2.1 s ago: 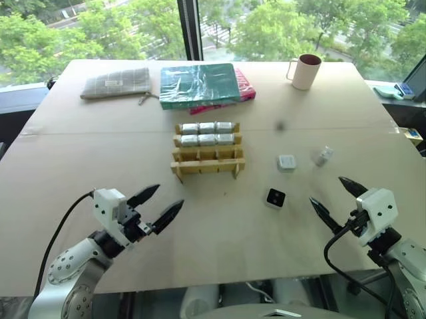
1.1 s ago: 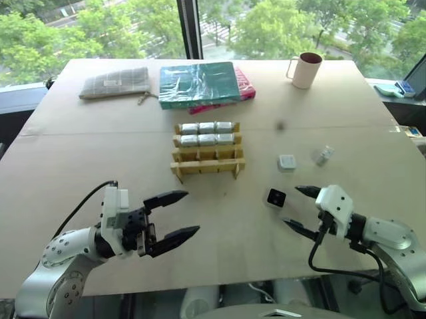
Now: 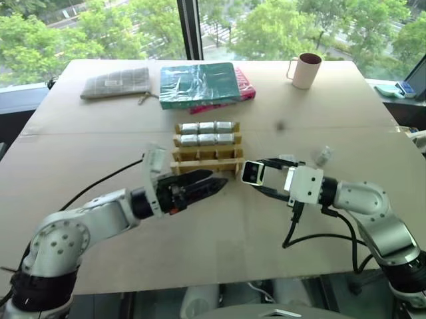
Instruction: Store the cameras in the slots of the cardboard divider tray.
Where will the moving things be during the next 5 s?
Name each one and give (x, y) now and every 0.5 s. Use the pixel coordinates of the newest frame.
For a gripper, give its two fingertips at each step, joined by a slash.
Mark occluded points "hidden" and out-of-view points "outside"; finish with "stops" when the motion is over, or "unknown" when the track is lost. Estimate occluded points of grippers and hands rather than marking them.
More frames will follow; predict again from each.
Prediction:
small silver camera with black face: (253, 173) (239, 167) (223, 160) (199, 151) (186, 149) (187, 154) stops
small silver camera: (324, 156) (324, 156) (324, 156) hidden hidden hidden (323, 154) (325, 155) (325, 155) (326, 154) (317, 148)
left gripper: (213, 172)/(228, 180) (224, 160)/(235, 166) (219, 150)/(227, 159) (196, 142)/(204, 152) (186, 138)/(193, 150) (193, 128)/(196, 148) (182, 139)/(191, 160) (182, 170)/(195, 197) (184, 169)/(197, 200) (188, 172)/(200, 205) (186, 174)/(201, 205)
right gripper: (250, 184)/(254, 161) (238, 185)/(246, 150) (240, 185)/(252, 144) (254, 179)/(270, 141) (262, 176)/(281, 140) (263, 178)/(282, 144) (268, 175)/(290, 149) (277, 164)/(303, 153) (301, 150)/(329, 145) (313, 150)/(339, 147) (311, 152)/(323, 147)

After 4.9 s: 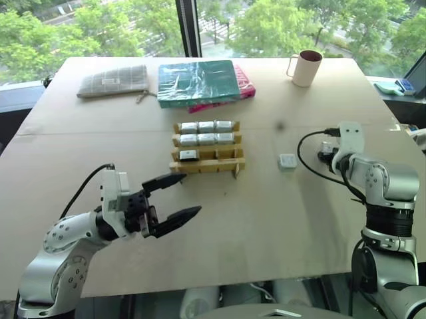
small silver camera: (326, 151) (281, 138) (222, 150) (208, 149) (202, 149) (203, 157) stops
left gripper: (187, 175)/(202, 207) (182, 169)/(200, 198) (150, 183)/(170, 206) (139, 191)/(162, 214) (138, 193)/(161, 216) (138, 195)/(162, 217) (141, 195)/(165, 218) (149, 194)/(170, 217) (147, 196)/(169, 220) (145, 198)/(168, 222) (143, 200)/(167, 223)
right gripper: (319, 154)/(333, 151) (276, 144)/(284, 133) (217, 158)/(226, 143) (203, 157)/(213, 143) (199, 157)/(207, 143) (202, 166)/(206, 146) (204, 170)/(203, 142) (202, 170)/(204, 140) (200, 171)/(203, 144) (201, 168)/(205, 148) (201, 165)/(206, 152)

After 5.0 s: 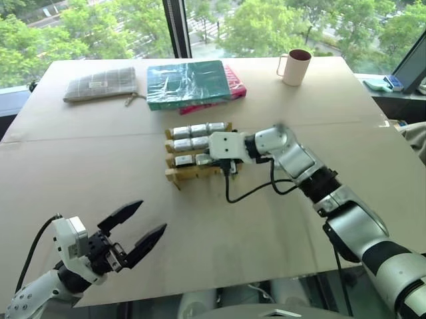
small silver camera with black face: (184, 161) (184, 164) (187, 163) (188, 163) (188, 162) (190, 161) hidden hidden hidden (192, 161) (194, 161)
small silver camera: (204, 159) (204, 160) (206, 160) (207, 159) (208, 159) (209, 158) hidden hidden hidden (211, 158) (214, 158)
small silver camera: (280, 161) (279, 161) (282, 161) (284, 162) (286, 162) (290, 159) (257, 154) (239, 151) (235, 147) (229, 137) (230, 146)
cardboard divider tray: (202, 154) (202, 156) (204, 156) (206, 155) (207, 155) (208, 154) (208, 154) (208, 154) (209, 154) (210, 153) (213, 153)
left gripper: (143, 200)/(167, 223) (142, 202)/(166, 224) (152, 196)/(174, 221) (167, 183)/(185, 213) (179, 173)/(192, 207) (180, 156)/(196, 179) (213, 149)/(225, 156) (230, 146)/(238, 146) (229, 141)/(236, 143) (225, 129)/(231, 136) (227, 137)/(233, 145)
right gripper: (201, 165)/(206, 152) (202, 167)/(206, 152) (216, 164)/(220, 134) (247, 162)/(262, 137) (274, 165)/(295, 152) (282, 165)/(298, 154) (250, 165)/(262, 144) (232, 163)/(242, 138) (245, 169)/(255, 138) (274, 172)/(287, 135) (275, 168)/(288, 132)

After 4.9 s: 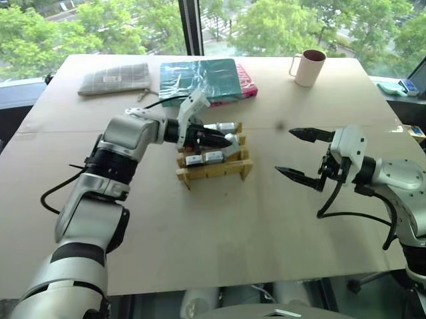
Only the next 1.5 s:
small silver camera: (230, 145) (230, 150) (229, 156) (232, 156)
left gripper: (226, 136)/(233, 144) (229, 141)/(235, 151) (217, 117)/(226, 130) (166, 159)/(187, 167)
right gripper: (275, 167)/(288, 131) (275, 171)/(289, 135) (279, 173)/(297, 139) (292, 173)/(316, 148)

